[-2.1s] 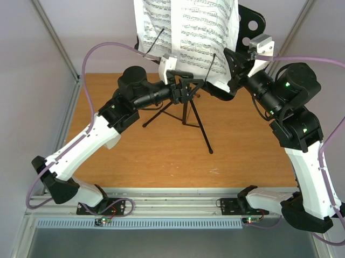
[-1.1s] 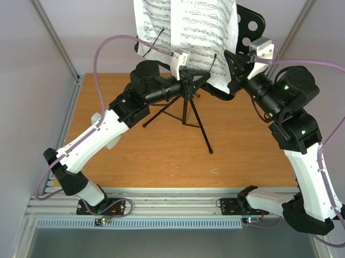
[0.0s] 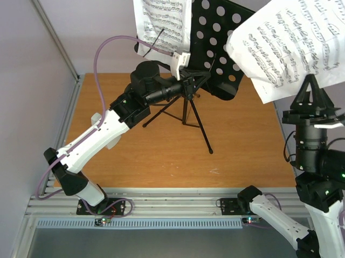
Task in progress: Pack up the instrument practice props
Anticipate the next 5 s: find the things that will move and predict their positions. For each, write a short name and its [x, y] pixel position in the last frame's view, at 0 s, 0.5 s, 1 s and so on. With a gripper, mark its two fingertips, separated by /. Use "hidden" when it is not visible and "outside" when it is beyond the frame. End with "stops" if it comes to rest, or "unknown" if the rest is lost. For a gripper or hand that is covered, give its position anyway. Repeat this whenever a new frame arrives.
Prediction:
sheet music page: [293, 41] [279, 52] [239, 69] [220, 89] [202, 109] [185, 125] [167, 135] [146, 144] [136, 155] [141, 159] [151, 160]
robot's left gripper: [211, 74]/[211, 74] [200, 78]/[212, 87] [163, 107]/[174, 125] [162, 110]/[175, 129] [166, 120]/[170, 129] [170, 127]/[170, 127] [151, 145]/[151, 145] [136, 152]/[136, 152] [123, 164]/[123, 164] [122, 171]/[125, 165] [112, 164]/[123, 149]
robot's right gripper: [309, 74]/[309, 74] [299, 81]/[299, 81] [251, 96]/[251, 96] [222, 125]/[222, 125] [217, 130]/[217, 130] [212, 129]/[214, 125] [212, 135]/[227, 119] [214, 135]/[231, 120] [214, 135]/[232, 121] [215, 134]/[234, 120] [217, 134]/[235, 120]

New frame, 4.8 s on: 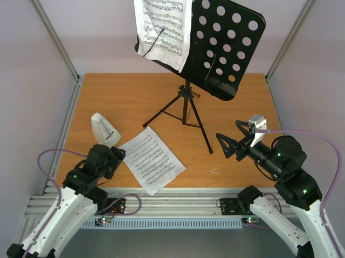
robot's left gripper: [115, 165]/[125, 151] [112, 149]/[126, 137] [131, 101]/[148, 103] [128, 100]/[146, 105] [120, 103]/[139, 110] [118, 104]/[137, 111] stops
robot's right gripper: [216, 134]/[234, 120] [217, 133]/[236, 120] [219, 114]/[232, 98] [171, 101]/[183, 87] [141, 63]/[164, 50] [157, 55]/[180, 45] [162, 55]/[186, 46] [171, 53]/[197, 44] [170, 51]/[195, 44] [167, 51]/[191, 44] [165, 51]/[189, 45]

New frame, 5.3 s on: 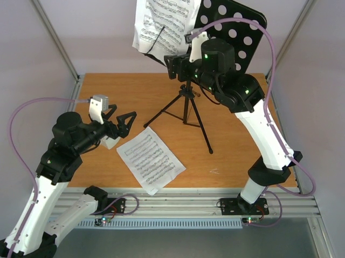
robot's left gripper: [117, 105]/[136, 113] [117, 105]/[136, 113] [116, 105]/[136, 113] [116, 105]/[135, 113] [116, 105]/[135, 113] [115, 105]/[135, 113] [114, 106]/[134, 113] [124, 88]/[143, 92] [135, 50]/[151, 55] [150, 39]/[163, 45] [162, 39]/[166, 41]
robot's right gripper: [164, 57]/[187, 50] [166, 55]/[190, 48] [165, 53]/[188, 47] [163, 53]/[185, 48] [160, 52]/[178, 48] [161, 47]/[175, 43] [167, 44]/[171, 43] [170, 45]/[170, 45] stops

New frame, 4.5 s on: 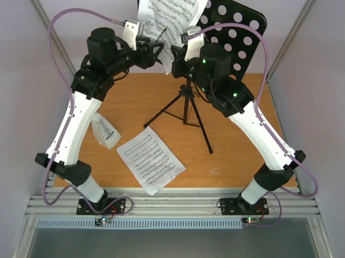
sheet music page: [170, 28] [171, 29] [171, 29] [170, 29] [168, 29] [167, 29] [167, 30] [171, 36] [183, 37] [187, 66] [184, 104]
robot's left gripper: [151, 39]/[164, 45] [162, 39]/[166, 41] [160, 40]/[167, 44] [158, 42]/[165, 47] [154, 34]/[163, 39] [157, 41]/[162, 43] [158, 42]/[158, 42] [158, 42]/[158, 42] [158, 42]/[158, 42] [153, 41]/[165, 47] [133, 57]/[156, 67]
robot's right gripper: [172, 45]/[172, 45] [172, 46]/[172, 46] [174, 46]/[174, 46] [174, 46]/[174, 46] [174, 47]/[174, 47] [174, 47]/[174, 47] [176, 48]/[176, 48] [190, 50]/[190, 50] [206, 50]/[206, 50] [212, 75]/[212, 75] [207, 106]/[207, 106]

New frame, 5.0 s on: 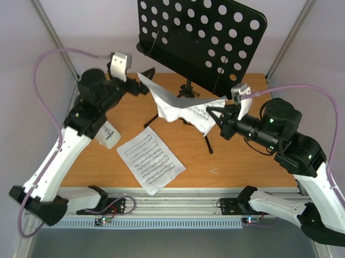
sheet music page: [184, 106] [175, 126] [165, 146] [156, 161] [151, 160] [148, 158] stops
robot's left gripper: [132, 60]/[155, 70] [116, 109]/[138, 112] [105, 115]/[127, 116] [93, 114]/[118, 118] [95, 116]/[120, 121] [96, 117]/[120, 122] [100, 119]/[123, 124] [100, 119]/[123, 123] [123, 122]/[142, 125] [142, 117]/[158, 124] [150, 110]/[165, 118]
robot's right gripper: [206, 108]/[206, 108] [194, 153]/[194, 153] [180, 165]/[180, 165] [168, 170]/[168, 170] [163, 168]/[163, 168] [161, 166]/[161, 166] [155, 168]/[166, 161] [167, 157]/[181, 144] [192, 147]/[210, 139] [191, 143]/[208, 138] [195, 131]/[208, 126]

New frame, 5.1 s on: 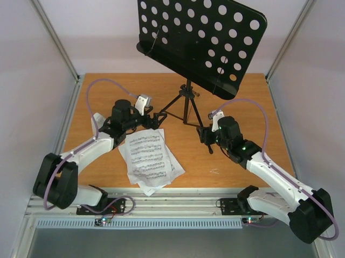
sheet music page: [151, 160] [151, 160] [151, 160] [151, 160] [152, 165] [152, 170] stops
sheet music page: [148, 159] [148, 159] [148, 159] [148, 159] [148, 163] [149, 167] stops
black tripod music stand: [201, 55] [201, 54] [201, 54] [201, 54] [208, 54] [215, 54] [217, 54] stops
robot's left gripper: [153, 107]/[167, 115] [156, 110]/[169, 117] [158, 111]/[171, 119] [160, 111]/[172, 118] [169, 115]/[181, 124] [177, 117]/[188, 127] [163, 104]/[178, 113] [149, 110]/[166, 118] [155, 118]/[170, 127] [163, 124]/[172, 132] [170, 122]/[175, 127]
robot's right gripper: [197, 127]/[209, 123] [200, 120]/[210, 118] [199, 121]/[209, 118] [198, 122]/[209, 119] [205, 121]/[218, 119] [209, 118]/[226, 116] [193, 127]/[210, 116] [186, 93]/[207, 86] [185, 87]/[203, 81] [191, 116]/[205, 109] [205, 121]/[216, 119]

